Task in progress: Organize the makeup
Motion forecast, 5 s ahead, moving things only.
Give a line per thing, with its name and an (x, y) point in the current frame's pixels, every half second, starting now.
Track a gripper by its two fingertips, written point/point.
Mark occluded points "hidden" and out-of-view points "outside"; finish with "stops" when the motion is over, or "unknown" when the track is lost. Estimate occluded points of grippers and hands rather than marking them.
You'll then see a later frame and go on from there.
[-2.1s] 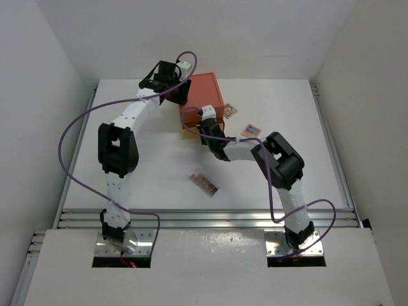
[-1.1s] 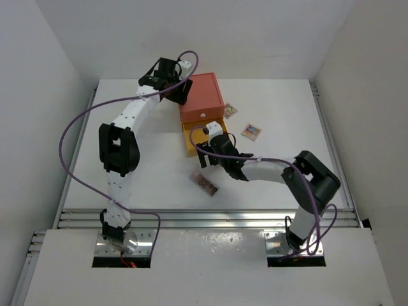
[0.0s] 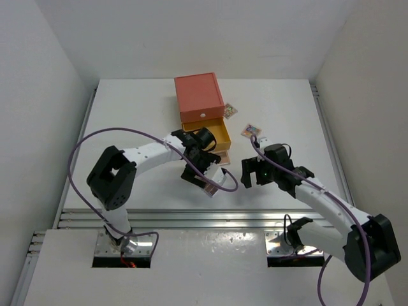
long brown eyeshadow palette: (204, 184) (204, 184) (206, 178) (217, 143) (207, 126) (202, 131) (203, 135) stops
robot's left gripper: (205, 165)/(195, 181) (206, 173)/(196, 188) (205, 177)/(199, 187) (211, 129)/(212, 140) (199, 122)/(202, 131) (194, 128)/(198, 137) (193, 126)/(198, 137) (192, 124)/(198, 137) (192, 120)/(199, 134) stops
robot's right gripper: (242, 179)/(262, 174) (244, 183)/(263, 177) (249, 180)/(268, 177) (250, 149)/(271, 150) (247, 127)/(265, 134) (245, 130)/(262, 138) (244, 126)/(261, 133) (243, 133)/(261, 131) (238, 124)/(257, 126) (241, 129)/(260, 129) (241, 130)/(258, 132)

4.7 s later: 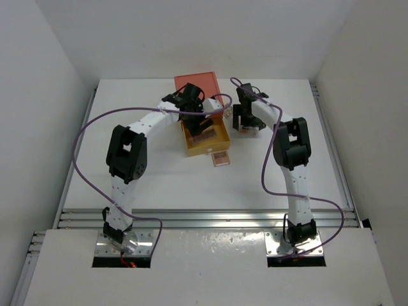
colorful square eyeshadow palette: (248, 129) (249, 129) (244, 128) (207, 129) (205, 129) (204, 133) (204, 133) (204, 133) (204, 133) (204, 133) hidden
robot's left gripper: (192, 120)/(199, 133) (191, 118)/(199, 131) (188, 109)/(198, 121) (170, 93)/(185, 99) (173, 99)/(187, 105) (173, 99)/(187, 105) (173, 98)/(186, 106) (172, 101)/(186, 108) (175, 99)/(188, 108) (216, 122)/(217, 143) (221, 147)/(227, 165)
robot's right gripper: (241, 129)/(260, 129) (244, 130)/(257, 132) (239, 127)/(253, 127) (199, 135)/(212, 132) (200, 129)/(214, 127) (197, 129)/(213, 126) (202, 125)/(202, 125) (201, 129)/(201, 129) (199, 121)/(205, 119) (251, 130)/(269, 133) (255, 151)/(274, 154)

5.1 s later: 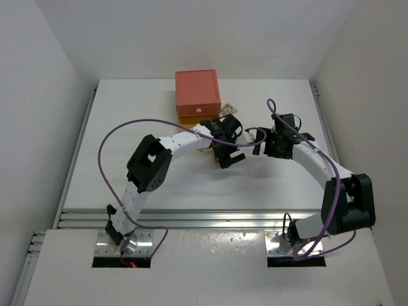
peach square eyeshadow palette: (221, 158) (221, 158) hidden hidden hidden hidden (191, 137) stops
small palette with round pans: (228, 111) (228, 111) (228, 111) (228, 111) (228, 111) (228, 111) (227, 110) (228, 112) (236, 132) (242, 142) (242, 143)
robot's left gripper: (220, 148)/(227, 166) (219, 150)/(228, 167) (221, 159)/(226, 176) (222, 162)/(225, 175) (206, 112)/(213, 125) (193, 127)/(197, 140) (189, 124)/(195, 139) (189, 122)/(196, 137) (187, 120)/(195, 135) stops
robot's right gripper: (254, 152)/(273, 155) (254, 157)/(273, 158) (254, 159)/(274, 160) (256, 157)/(275, 158) (250, 120)/(269, 123) (238, 102)/(255, 109) (225, 98)/(240, 104) (225, 105)/(238, 109) (232, 127)/(248, 129) (237, 138)/(256, 139) (234, 140)/(253, 144)

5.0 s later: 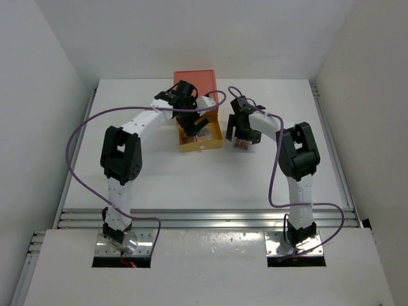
yellow drawer: (200, 133) (200, 133) (198, 132) (198, 132) (198, 132) (198, 132) (198, 131) (197, 124) (196, 114) (196, 109) (196, 110)
long brown eyeshadow palette: (196, 135) (196, 135) (195, 133) (194, 133) (194, 133) (194, 133) (194, 132) (193, 127) hidden hidden hidden
peach square eyeshadow palette: (189, 138) (189, 138) (187, 138) (187, 138) (187, 138) (187, 138) (187, 137) (186, 131) hidden hidden hidden
small palette with round pans: (242, 143) (240, 142) (227, 117) (200, 130) (200, 135) (200, 135) (200, 135) hidden hidden hidden hidden
robot's left gripper: (186, 119)/(195, 134) (185, 117)/(194, 132) (168, 98)/(183, 107) (164, 91)/(180, 97) (163, 86)/(180, 93) (166, 89)/(182, 96) (169, 88)/(185, 96) (169, 88)/(185, 95) (170, 88)/(185, 95) (170, 87)/(185, 95) (165, 86)/(181, 93)
robot's right gripper: (234, 140)/(253, 143) (236, 140)/(250, 142) (223, 114)/(238, 113) (194, 128)/(207, 126) (190, 129)/(207, 127) (202, 128)/(202, 128) (199, 151)/(199, 151) (195, 136)/(195, 136) (195, 125)/(195, 125) (194, 115)/(194, 115) (218, 138)/(234, 135)

